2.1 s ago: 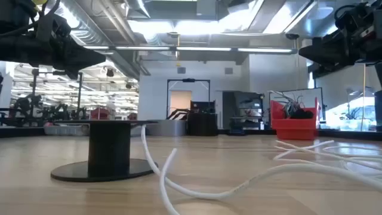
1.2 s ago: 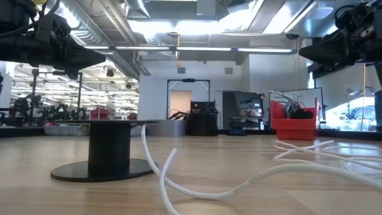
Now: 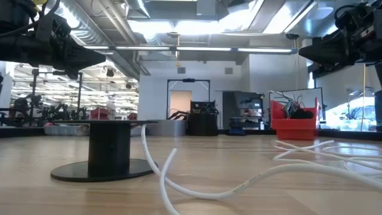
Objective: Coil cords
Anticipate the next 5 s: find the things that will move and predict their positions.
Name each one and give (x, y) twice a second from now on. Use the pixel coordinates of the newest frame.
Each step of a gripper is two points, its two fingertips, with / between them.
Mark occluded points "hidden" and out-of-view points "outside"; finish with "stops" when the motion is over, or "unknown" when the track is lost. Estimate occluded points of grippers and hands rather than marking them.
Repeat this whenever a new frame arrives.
robot's left gripper: (105, 60)/(105, 60) (105, 60)/(105, 60) (105, 60)/(105, 60) (105, 60)/(105, 60) (105, 60)/(105, 59) (105, 60)/(105, 59) (105, 60)/(105, 60) (105, 60)/(105, 60) (106, 50)/(105, 50) (108, 2)/(107, 2) outside
robot's right gripper: (300, 53)/(299, 54) (300, 53)/(299, 54) (300, 53)/(299, 54) (300, 53)/(299, 54) (297, 54)/(296, 54) (305, 29)/(304, 30) (298, 17)/(298, 18) outside outside outside outside

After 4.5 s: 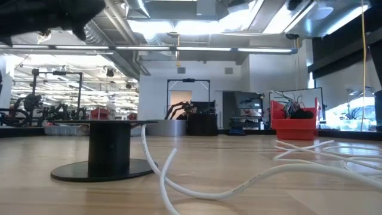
black spool: (108, 149) (108, 149) (108, 149) (108, 149) (108, 149) (121, 138) (136, 124) (175, 73) (180, 78) (180, 84) (179, 84)
white cord: (272, 170) (272, 170) (272, 170) (272, 170) (272, 170) (281, 171) (292, 172) (299, 133) (297, 134) (297, 140) (296, 141)
robot's left gripper: (108, 2)/(107, 2) outside (137, 14)/(136, 13) (137, 10)/(137, 10) (138, 10)/(137, 9) (138, 7)/(138, 6) (138, 7)/(138, 6) (142, 9)/(142, 9) (159, 52)/(159, 52) (171, 65)/(170, 64) (178, 74)/(176, 74)
robot's right gripper: outside outside (204, 87)/(194, 77) (171, 125)/(157, 101) (173, 133)/(156, 108) (152, 140)/(135, 117) (156, 118)/(155, 117) (194, 45)/(194, 44) (193, 71)/(193, 71) (195, 77)/(195, 77) (195, 77)/(195, 77)

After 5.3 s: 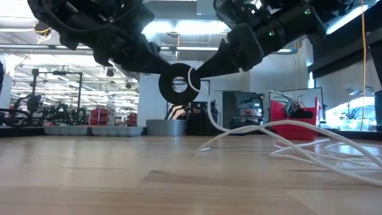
black spool: (179, 84) (173, 66) (168, 48) (168, 47) (168, 46) (177, 43) (187, 41) (189, 45) (189, 50) stops
white cord: (295, 141) (296, 138) (296, 135) (296, 137) (297, 137) (295, 140) (294, 143) (292, 139) (287, 124) (295, 128) (296, 140)
robot's left gripper: (176, 71)/(175, 71) (171, 62)/(171, 62) (162, 39)/(162, 39) (162, 39)/(162, 39) (162, 39)/(162, 39) (169, 16)/(169, 16) (180, 24)/(180, 24) (181, 37)/(181, 37) (181, 40)/(181, 40) stops
robot's right gripper: (194, 76)/(194, 76) (210, 54)/(210, 55) (197, 32)/(200, 37) (195, 58)/(199, 60) (202, 72)/(204, 73) (201, 87)/(201, 87) (176, 75)/(176, 75) (167, 55)/(167, 55) (171, 40)/(171, 40) (166, 37)/(166, 37) (204, 30)/(204, 30)

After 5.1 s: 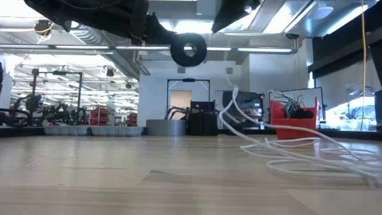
black spool: (189, 50) (190, 26) (191, 24) (193, 21) (194, 19) (194, 19) (194, 20) (188, 17) (161, 6) (137, 10) (129, 11)
white cord: (295, 143) (293, 154) (291, 153) (288, 152) (288, 152) (288, 153) (288, 154) (290, 150) (301, 127) (242, 125) (216, 126)
robot's left gripper: (181, 38)/(181, 38) (185, 17)/(185, 17) (185, 15)/(185, 15) (186, 13)/(186, 13) (186, 11)/(186, 11) (186, 12)/(186, 12) (186, 12)/(186, 12) (183, 8)/(183, 8) outside outside outside
robot's right gripper: (216, 31)/(216, 31) (228, 66)/(228, 66) (225, 78)/(226, 77) (236, 67)/(239, 70) (214, 96)/(219, 96) (231, 122)/(231, 116) (208, 137)/(206, 128) (228, 129)/(228, 129) (329, 130)/(329, 130) outside (240, 55)/(240, 61)

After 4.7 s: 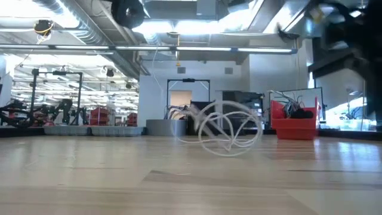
white cord: (219, 125) (213, 128) (208, 130) (204, 132) (202, 131) (199, 129) (211, 119) (202, 124) (188, 130) stops
robot's right gripper: (356, 115)/(355, 114) (198, 49)/(201, 56) (174, 116)/(179, 113) (164, 103)/(169, 101) (171, 130)/(175, 126) (182, 131)/(183, 130) (200, 56)/(200, 56) outside (226, 57)/(230, 58) (193, 124)/(199, 123) (185, 124)/(190, 124)

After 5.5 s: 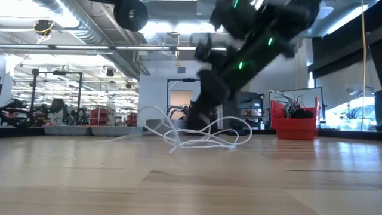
black spool: (131, 14) (128, 17) (122, 20) (120, 25) (124, 26) (133, 19) (142, 8) (142, 8) (142, 7) (141, 2) hidden
white cord: (190, 128) (234, 108) (279, 60) (247, 4) (271, 75) (278, 125) (265, 131) stops
robot's left gripper: outside (121, 2)/(121, 2) (116, 4)/(116, 4) (115, 11)/(115, 11) (115, 12)/(115, 12) outside outside outside outside outside outside
robot's right gripper: (191, 111)/(191, 111) outside outside outside outside outside (187, 6)/(194, 13) (167, 21)/(175, 27) (168, 49)/(171, 49) (182, 54)/(182, 54) (159, 63)/(159, 63)

